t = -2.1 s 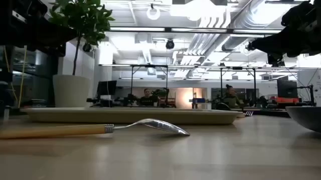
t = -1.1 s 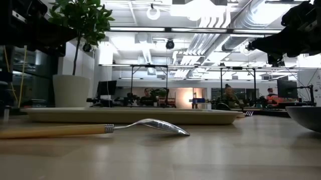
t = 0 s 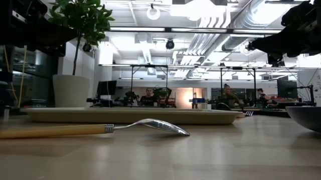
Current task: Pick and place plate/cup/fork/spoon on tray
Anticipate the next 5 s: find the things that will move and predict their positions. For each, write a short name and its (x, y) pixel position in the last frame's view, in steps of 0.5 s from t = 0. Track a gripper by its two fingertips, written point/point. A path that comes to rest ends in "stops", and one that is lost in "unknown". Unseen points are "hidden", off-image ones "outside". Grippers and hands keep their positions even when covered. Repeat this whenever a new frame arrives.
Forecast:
robot's left gripper: (80, 26)/(80, 25) (80, 26)/(80, 26) outside outside outside outside outside stops
robot's right gripper: (251, 45)/(251, 45) (251, 45)/(251, 45) (251, 45)/(251, 45) (251, 45)/(251, 45) (251, 44)/(251, 44) outside outside (288, 62)/(290, 69) (291, 61)/(290, 70) outside outside

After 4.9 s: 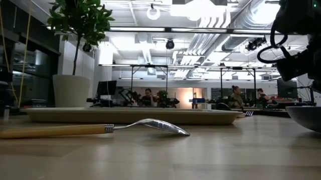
blue-grey plate: (308, 118) (298, 78) (257, 28) (192, 52) (139, 75) (139, 93) (140, 106) stops
robot's right gripper: outside outside (266, 16)/(266, 16) (182, 50)/(182, 50) (183, 84)/(183, 84) (181, 104)/(181, 104) (179, 103)/(182, 105) (192, 95)/(200, 98) (235, 62)/(243, 67) outside/(218, 3) outside

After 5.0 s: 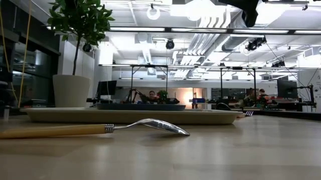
robot's right gripper: outside (215, 31)/(221, 39) (237, 93)/(248, 94) (235, 114)/(245, 116) (244, 118)/(247, 118) (238, 88)/(240, 88) (185, 20)/(186, 23) outside outside outside outside

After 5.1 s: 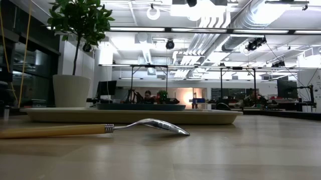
fork with peach handle: hidden (110, 10) (57, 40) (66, 85) (72, 96) (71, 101) (71, 105) (72, 108) stops
robot's left gripper: outside outside (86, 22)/(85, 17) (93, 70)/(94, 66) (96, 84)/(98, 81) (94, 92)/(97, 89) (93, 101)/(97, 99) (92, 104)/(97, 101) (97, 97)/(104, 93) (84, 96)/(87, 95) (92, 100)/(92, 100)
robot's right gripper: outside outside/(186, 5) (193, 12)/(198, 23) stops

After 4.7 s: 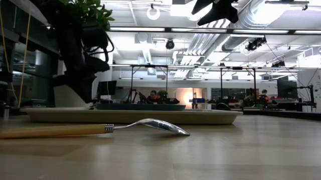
blue-grey plate: (141, 107) (141, 107) (141, 107) (145, 107) stops
robot's left gripper: (92, 95)/(92, 95) (94, 100)/(94, 100) (97, 99)/(97, 99) (102, 96)/(102, 96) (99, 90)/(99, 90) (101, 98)/(101, 98) (105, 92)/(105, 92) (100, 97)/(100, 97) (103, 98)/(103, 98) (106, 94)/(106, 94) (101, 97)/(101, 97)

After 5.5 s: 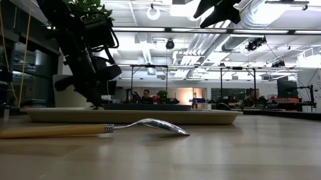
robot's left gripper: (102, 97)/(102, 97) (105, 96)/(105, 96) (101, 97)/(101, 97) (103, 103)/(103, 103) (105, 96)/(105, 96) (105, 99)/(105, 99) (102, 103)/(102, 103) (102, 107)/(102, 107) (100, 107)/(100, 107) (102, 105)/(102, 105) (110, 88)/(110, 88)

